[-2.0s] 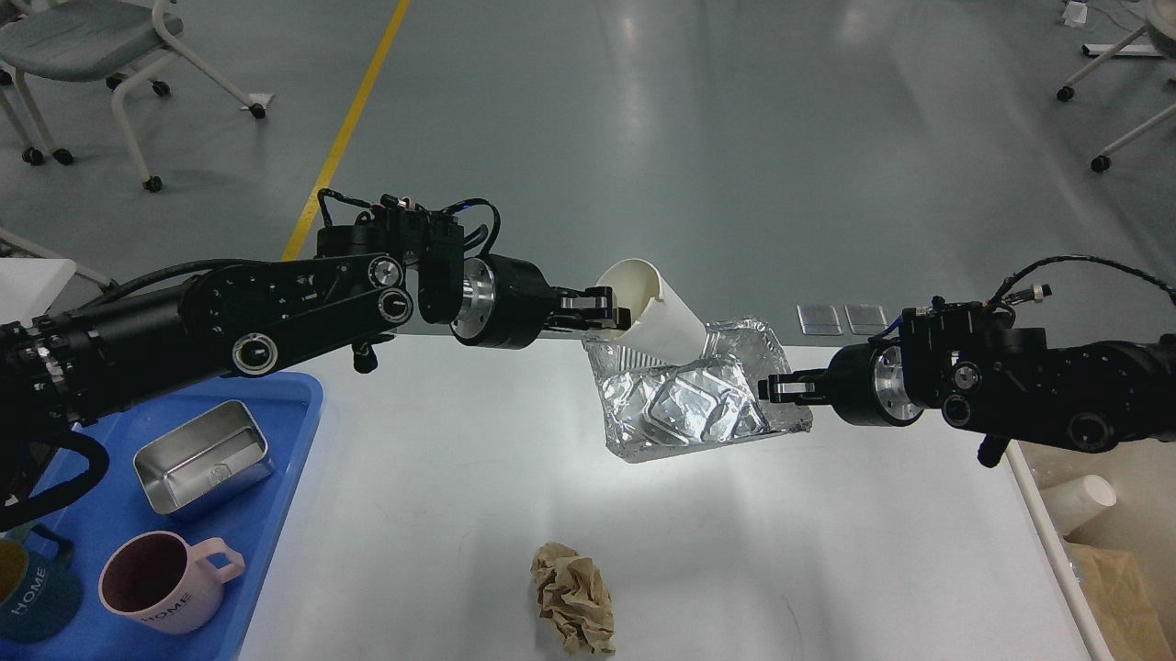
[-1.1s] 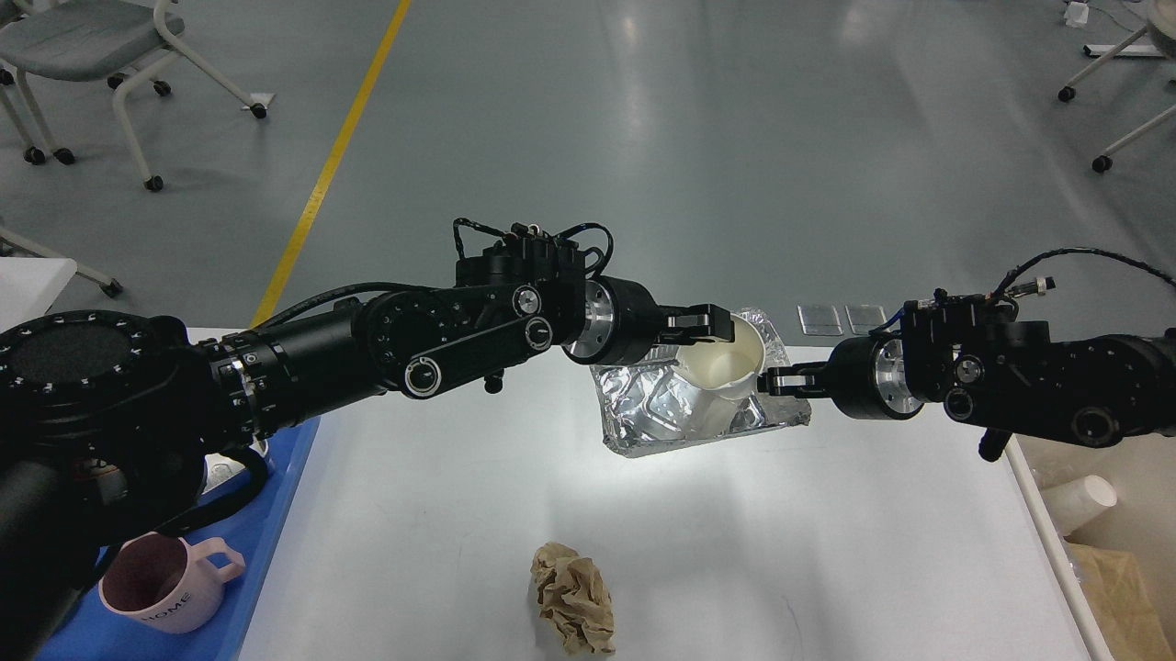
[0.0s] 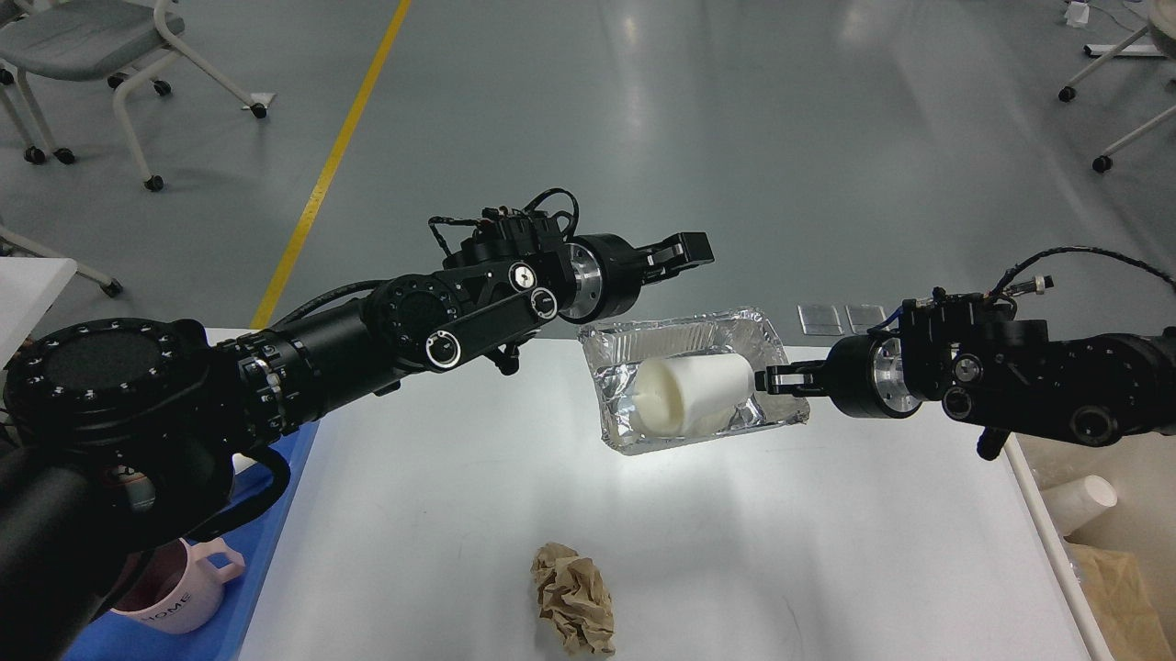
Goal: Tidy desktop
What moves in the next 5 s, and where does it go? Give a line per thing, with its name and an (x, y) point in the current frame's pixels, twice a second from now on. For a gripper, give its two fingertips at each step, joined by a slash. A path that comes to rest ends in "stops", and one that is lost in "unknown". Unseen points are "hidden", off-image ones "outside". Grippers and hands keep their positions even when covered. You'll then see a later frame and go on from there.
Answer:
crumpled brown paper: (573, 597) (573, 597) (573, 597) (573, 597) (573, 597) (573, 597) (573, 597) (573, 597) (576, 597) (591, 601) (608, 604)
robot's left gripper: (706, 250)/(658, 269) (620, 200)/(566, 229) (441, 225)/(390, 258) (214, 298)/(160, 341) (200, 407)/(146, 452) (394, 448)/(348, 484) (520, 500)/(470, 526) (577, 537)/(525, 560) (583, 570)/(531, 591) (593, 601)/(580, 605) (595, 601)/(595, 601)

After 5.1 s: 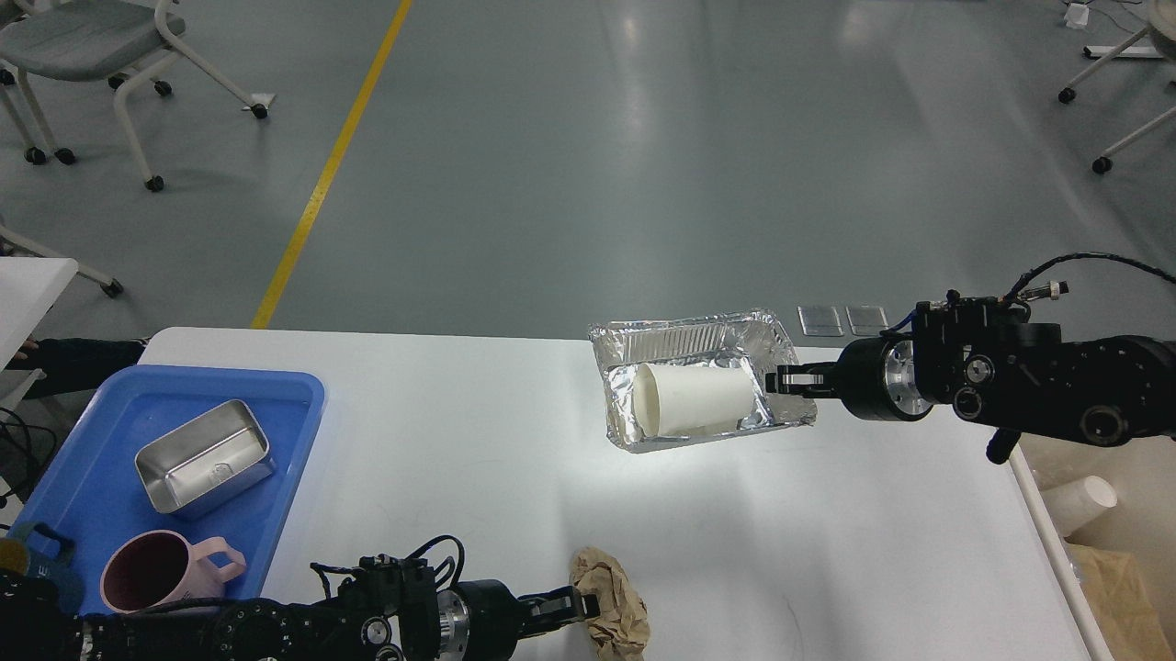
white paper cup: (695, 398) (693, 398) (691, 398) (687, 399) (676, 400) (676, 399) (680, 402) (680, 400) (686, 399) (737, 379) (883, 354)
aluminium foil tray: (700, 378) (700, 378) (700, 378) (699, 378) (695, 378) (697, 376) (705, 376) (700, 375) (707, 373) (762, 359) (916, 354)
crumpled brown paper: (610, 604) (490, 546) (381, 429) (431, 286) (607, 280) (687, 307) (705, 330) (699, 329) (707, 328) (769, 317) (958, 333)
robot's left gripper: (598, 601)/(598, 601) (489, 550)/(489, 551) (338, 421)/(338, 421) (417, 265)/(416, 266) (586, 274)/(585, 275) (689, 299)/(687, 300) (700, 312)/(664, 322) (704, 274)/(647, 295) (575, 161)/(531, 205) (303, 179)/(328, 252) (233, 285)/(291, 340)
robot's right gripper: (763, 380)/(763, 380) (763, 380)/(763, 380) (764, 380)/(764, 380) (759, 379)/(759, 379) (756, 378)/(756, 378) (753, 377)/(753, 377) (767, 374)/(767, 374) (767, 370)/(767, 370) (769, 374)/(769, 374) (825, 375)/(825, 375) (983, 402)/(983, 402)

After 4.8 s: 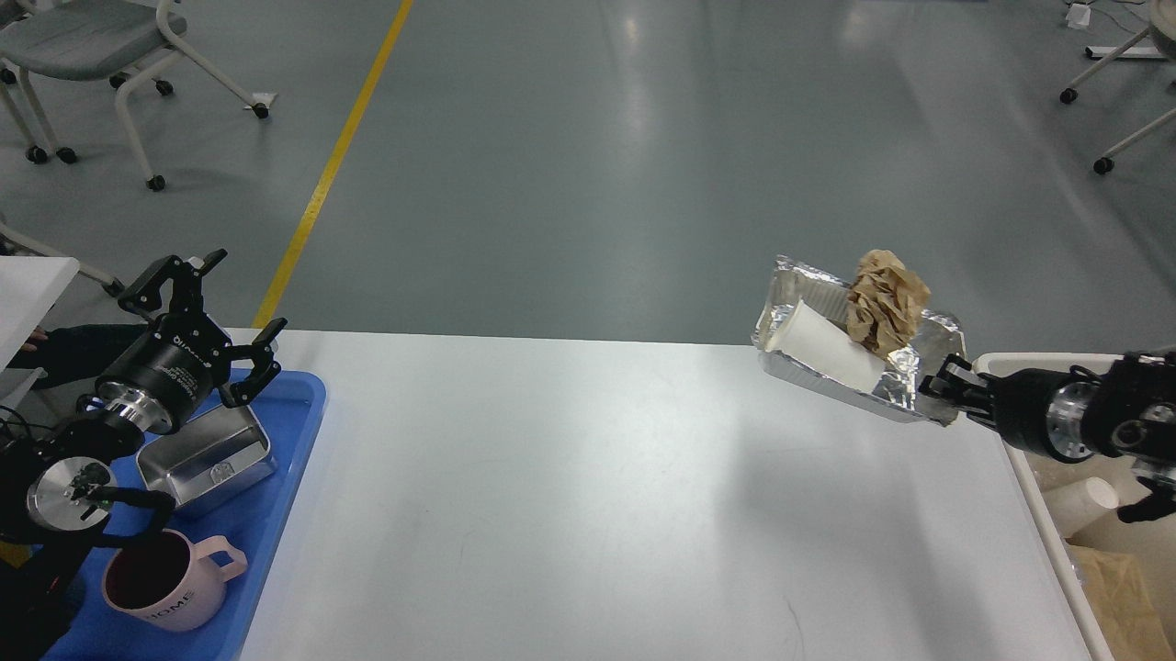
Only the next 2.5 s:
white paper cup: (825, 347) (1013, 369) (1110, 429) hidden hidden hidden
aluminium foil tray: (858, 343) (1046, 378) (1134, 440) hidden hidden hidden
crumpled brown paper: (886, 303) (1119, 400) (1172, 476) (1133, 493) (1094, 509) (1084, 520)
robot's left gripper: (227, 257)/(281, 318) (255, 312)/(316, 362) (247, 307)/(311, 355) (251, 308)/(315, 357) (250, 299)/(313, 349) (259, 304)/(321, 353)
robot's right gripper: (925, 383)/(925, 383) (1089, 435)/(1089, 435) outside outside (1148, 429)/outside (1045, 280)/(1005, 341)

